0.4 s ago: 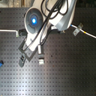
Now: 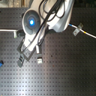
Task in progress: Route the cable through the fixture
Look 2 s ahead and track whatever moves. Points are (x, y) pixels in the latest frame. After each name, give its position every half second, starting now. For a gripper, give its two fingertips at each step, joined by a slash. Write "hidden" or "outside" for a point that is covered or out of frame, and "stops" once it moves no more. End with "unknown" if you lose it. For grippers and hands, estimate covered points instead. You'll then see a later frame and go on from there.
white cable with colored bands: (47, 28) (45, 29) (45, 29) (43, 26) (42, 23)
robot's right gripper: (40, 35)/(40, 35) (38, 35)/(38, 34) (36, 32)/(36, 31) (31, 27)/(32, 26) (26, 24)/(27, 23)

